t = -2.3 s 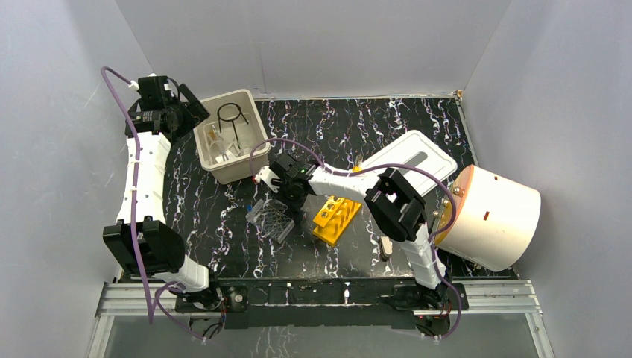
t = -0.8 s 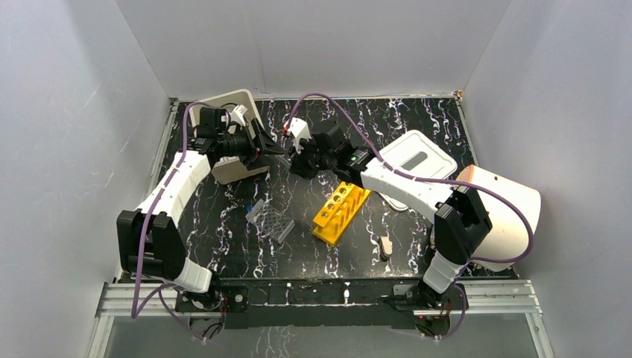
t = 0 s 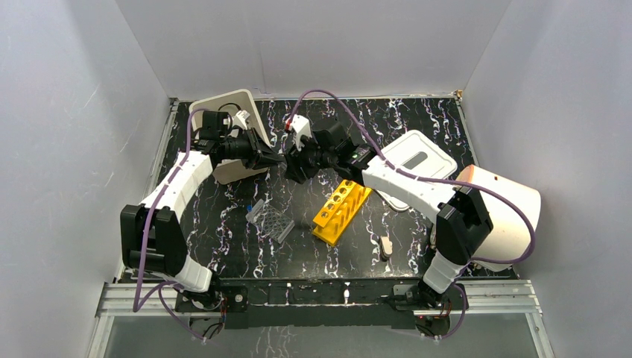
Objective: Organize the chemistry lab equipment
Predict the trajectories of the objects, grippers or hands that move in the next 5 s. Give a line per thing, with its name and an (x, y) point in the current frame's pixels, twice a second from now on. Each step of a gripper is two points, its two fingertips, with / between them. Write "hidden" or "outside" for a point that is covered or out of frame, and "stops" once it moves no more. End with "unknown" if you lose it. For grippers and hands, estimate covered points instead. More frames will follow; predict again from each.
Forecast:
clear tube with blue cap: (286, 161) (288, 142) (288, 115) (288, 110) (287, 110) (292, 121) (303, 140) hidden hidden hidden hidden
robot's left gripper: (281, 162)/(283, 160) (284, 134)/(285, 131) (284, 107)/(283, 104) (283, 107)/(282, 104) (283, 108)/(282, 105) (278, 130)/(279, 106) (216, 138)/(236, 120) (205, 140)/(228, 123) (189, 141)/(215, 123) (169, 139)/(198, 119) (169, 139)/(197, 120)
robot's right gripper: (285, 174)/(294, 164) (291, 125)/(308, 127) (294, 116)/(303, 127) (296, 107)/(299, 113) (297, 108)/(298, 111) (301, 115)/(303, 116) (290, 173)/(293, 172) (262, 215)/(264, 212) (254, 213)/(256, 210) stops

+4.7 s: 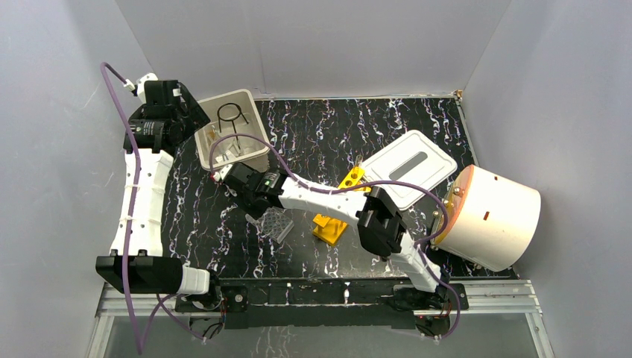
white plastic bin lid: (409, 169) (409, 169) (409, 169) (409, 169) (409, 169) (409, 169) (409, 169) (409, 169) (409, 169) (406, 161) (396, 145)
robot's left gripper: (169, 139)/(198, 119) (169, 139)/(197, 120) (170, 139)/(199, 120) (172, 139)/(201, 119) (173, 138)/(202, 119) (189, 134)/(218, 118) (211, 133)/(238, 119) (222, 136)/(247, 122) (229, 129)/(252, 113) (256, 118)/(277, 106) (294, 124)/(312, 115)
robot's right gripper: (253, 214)/(255, 211) (252, 215)/(255, 210) (245, 215)/(254, 205) (248, 207)/(262, 194) (274, 162)/(291, 155) (358, 119)/(376, 123) (372, 143)/(380, 146) (382, 141)/(392, 146) (387, 145)/(394, 149) (386, 138)/(388, 139) (376, 104)/(377, 105)

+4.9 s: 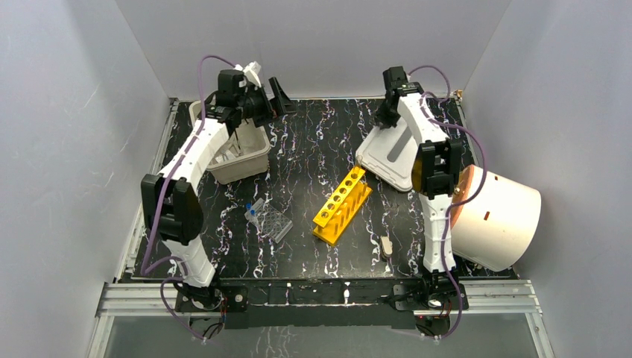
white plastic bin lid: (398, 148) (380, 123) (364, 118) (348, 117) (333, 113) (273, 90) (233, 86) (230, 104) (230, 117) (231, 122) (232, 124)
robot's left gripper: (280, 118)/(299, 109) (314, 131)/(331, 124) (324, 132)/(339, 126) (325, 136)/(331, 133) (316, 131)/(319, 130) (253, 94)/(256, 92) (224, 112)/(225, 109) (216, 130)/(217, 127) (213, 141)/(214, 138) (207, 153)/(209, 145) (182, 163)/(194, 141)
robot's right gripper: (380, 126)/(382, 127) (364, 99)/(366, 100) (345, 96)/(346, 97) (332, 98)/(333, 99) (322, 95)/(332, 102) (330, 70)/(342, 76) (312, 89)/(324, 94) (287, 107)/(300, 111) (265, 137)/(278, 137) stops

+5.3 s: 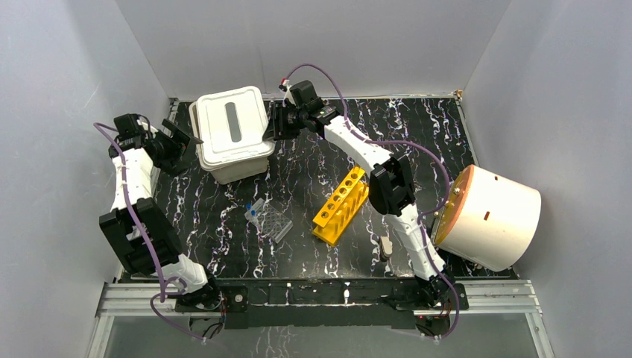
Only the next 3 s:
robot's left gripper: (190, 165)/(201, 142) (195, 165)/(204, 145) (197, 162)/(201, 152) (196, 164)/(202, 151) (190, 152)/(208, 131) (207, 139)/(232, 125) (187, 140)/(214, 123)
robot's right gripper: (264, 138)/(272, 138) (260, 136)/(267, 137) (259, 136)/(267, 137) (260, 133)/(270, 133) (265, 117)/(279, 117) (332, 86)/(355, 85) (398, 120)/(424, 124)

